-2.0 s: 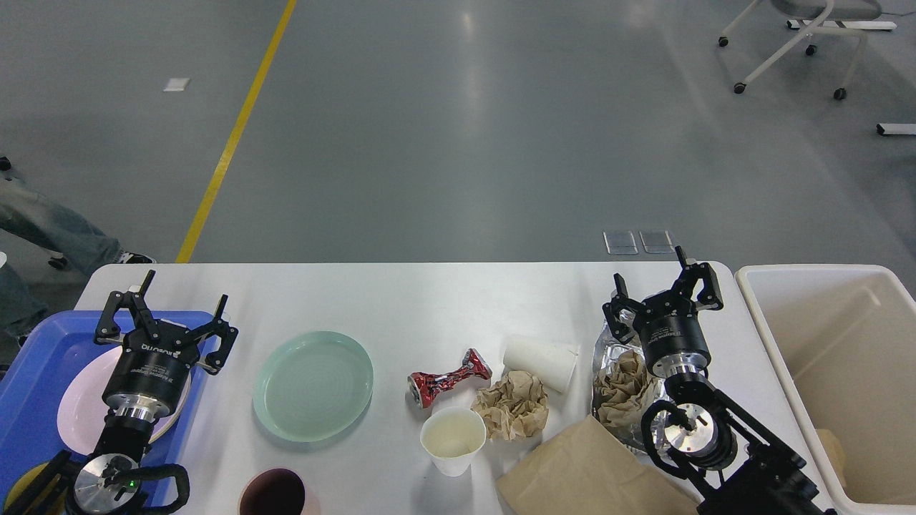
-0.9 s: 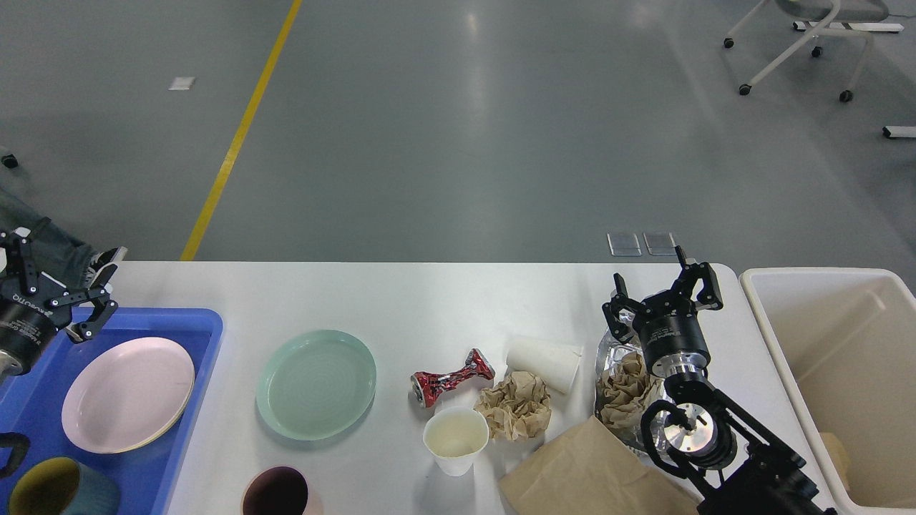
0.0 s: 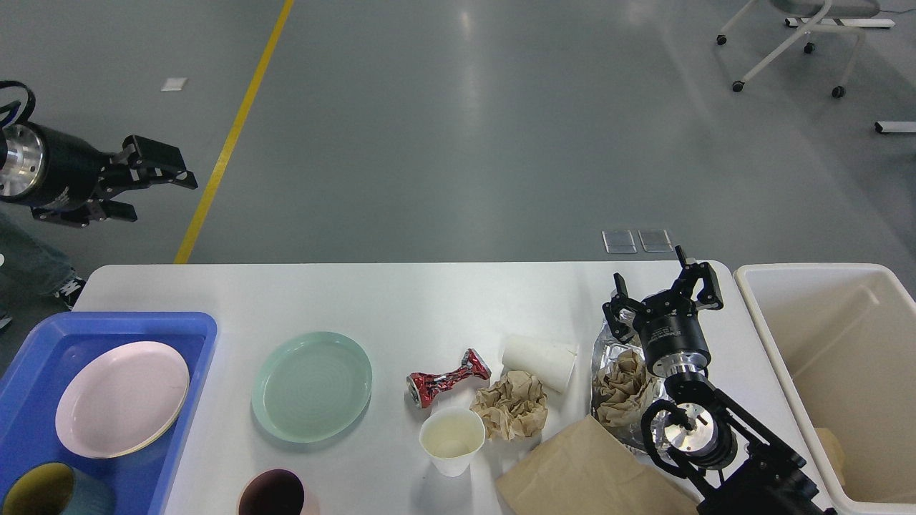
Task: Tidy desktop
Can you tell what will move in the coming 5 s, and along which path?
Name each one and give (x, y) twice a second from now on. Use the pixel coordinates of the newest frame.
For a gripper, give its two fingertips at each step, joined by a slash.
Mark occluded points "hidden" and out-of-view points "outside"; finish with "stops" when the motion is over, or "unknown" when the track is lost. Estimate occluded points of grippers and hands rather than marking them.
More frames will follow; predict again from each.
pink mug: (279, 501) (279, 501) (279, 501) (279, 501) (279, 501) (279, 501) (279, 501) (288, 498) (276, 477) (243, 385) (217, 313)
robot's left gripper: (199, 177)/(141, 205) (306, 207)/(223, 204) (294, 260)/(191, 269) (295, 278)/(200, 290) (251, 440)/(192, 438) (252, 486)/(203, 479) (274, 506)/(243, 501) (264, 499)/(264, 499) (251, 474)/(251, 474) (209, 391)/(209, 391) (182, 310)/(182, 310)

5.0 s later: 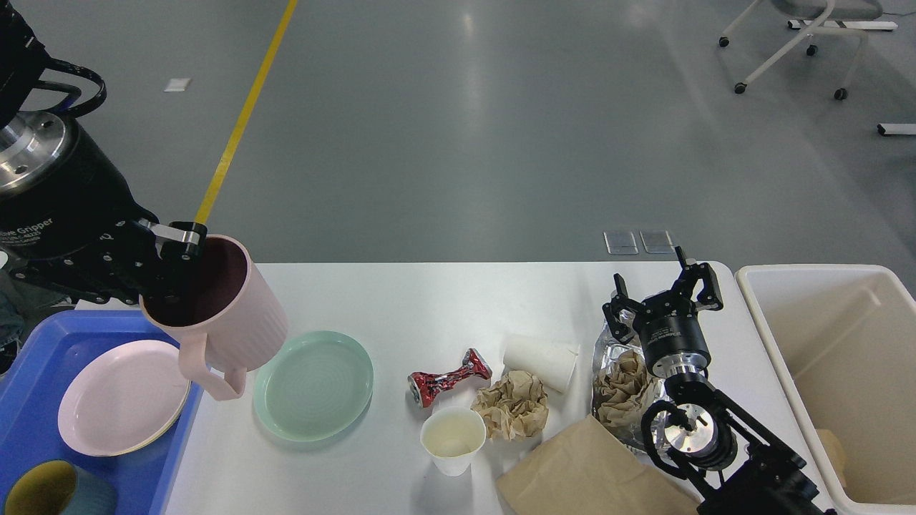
pink mug: (219, 312) (121, 349) (2, 418) (0, 471) (0, 488) stops
robot's left gripper: (182, 310)/(182, 310) (73, 356)/(73, 356) outside outside outside outside outside outside (196, 201)/(118, 207) (227, 243)/(122, 234) (269, 264)/(169, 267)

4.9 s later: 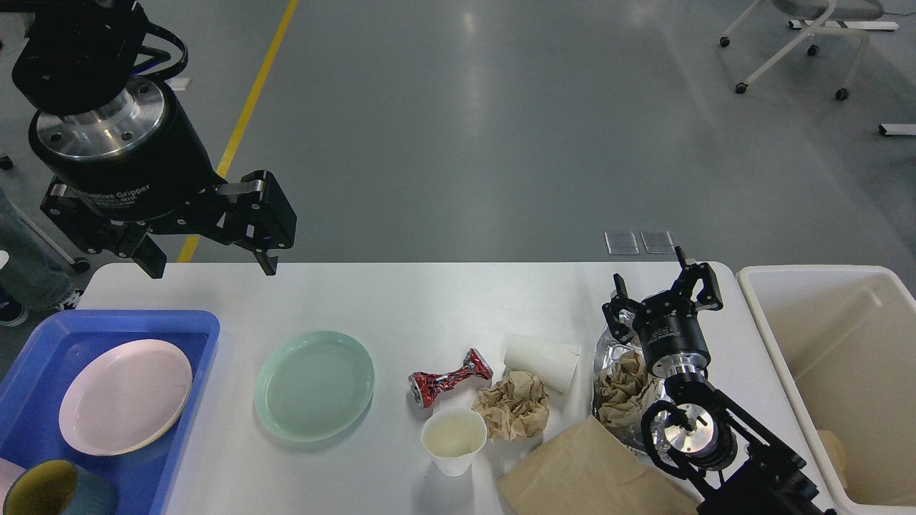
green plate: (313, 386) (313, 386) (313, 386) (313, 386) (313, 386) (313, 386) (313, 386) (313, 386) (312, 389) (311, 384) (289, 342)
robot's left gripper: (270, 263)/(169, 264) (292, 281)/(199, 292) (286, 335)/(218, 357) (293, 384)/(238, 411) (286, 397)/(242, 434) (285, 407)/(261, 428) (283, 418)/(266, 433) (275, 420)/(264, 432) (272, 431)/(269, 434) (266, 429)/(266, 429) (236, 389)/(236, 389)

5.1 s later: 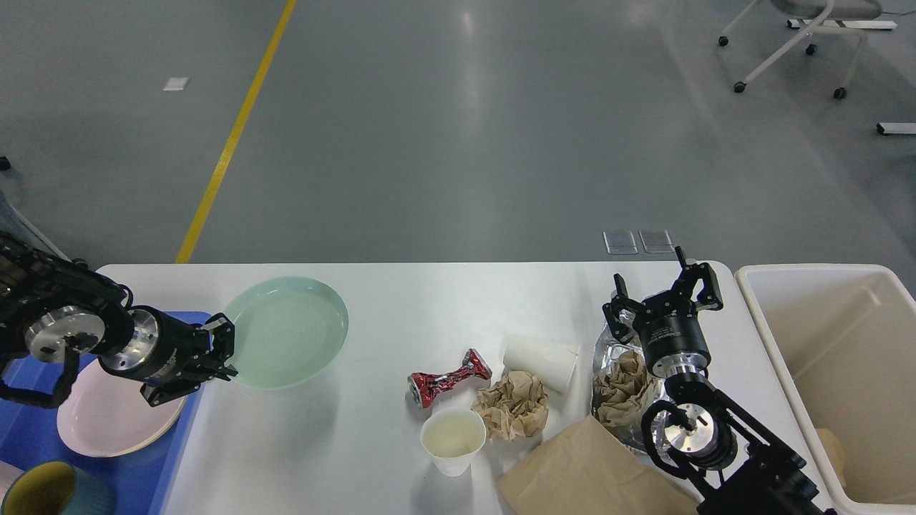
green plate: (283, 332) (271, 264) (235, 250) (94, 290) (85, 363) (108, 385) (117, 393) (124, 396) stops
robot's left gripper: (229, 375)/(229, 375) (191, 301)/(191, 301) (151, 284)/(151, 284) outside (15, 411)/(15, 411) (45, 424)/(45, 424) (63, 421)/(31, 446) (62, 394)/(4, 439) (39, 325)/outside (110, 223)/(69, 273) (195, 110)/(218, 171)

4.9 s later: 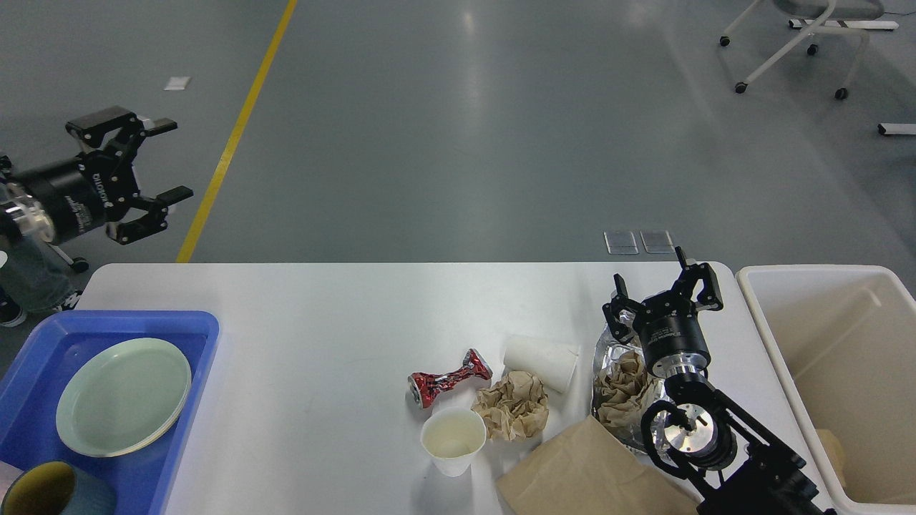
robot's left gripper: (191, 115)/(209, 177) (173, 127)/(220, 178) (147, 184)/(208, 216) (163, 201)/(221, 233) (157, 184)/(216, 217) (176, 223)/(235, 250) stops
robot's right gripper: (673, 245)/(618, 271) (673, 245)/(618, 271) (673, 245)/(618, 271) (673, 245)/(618, 271) (673, 245)/(618, 271) (673, 245)/(618, 271) (673, 245)/(618, 271) (673, 245)/(618, 271) (671, 244)/(617, 270) (695, 218)/(636, 242) (719, 224)/(659, 247)

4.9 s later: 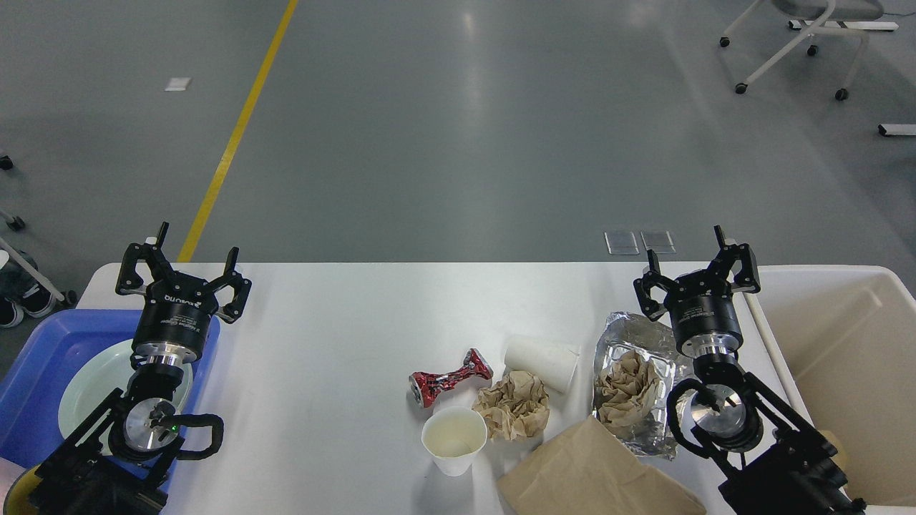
foil tray: (643, 383) (643, 383) (643, 383) (643, 383) (643, 383) (643, 383) (643, 383) (643, 383) (643, 383) (654, 368) (657, 360)
crumpled brown paper: (625, 391) (625, 391) (625, 391) (625, 391) (625, 391) (625, 391) (625, 391) (625, 391) (625, 391) (645, 378) (651, 374)
robot's right gripper: (717, 224)/(657, 247) (717, 222)/(657, 246) (722, 186)/(668, 224) (649, 212)/(676, 251) (643, 287)/(714, 294) (687, 307)/(777, 299) (659, 410)/(731, 400) outside/(711, 489) outside outside outside

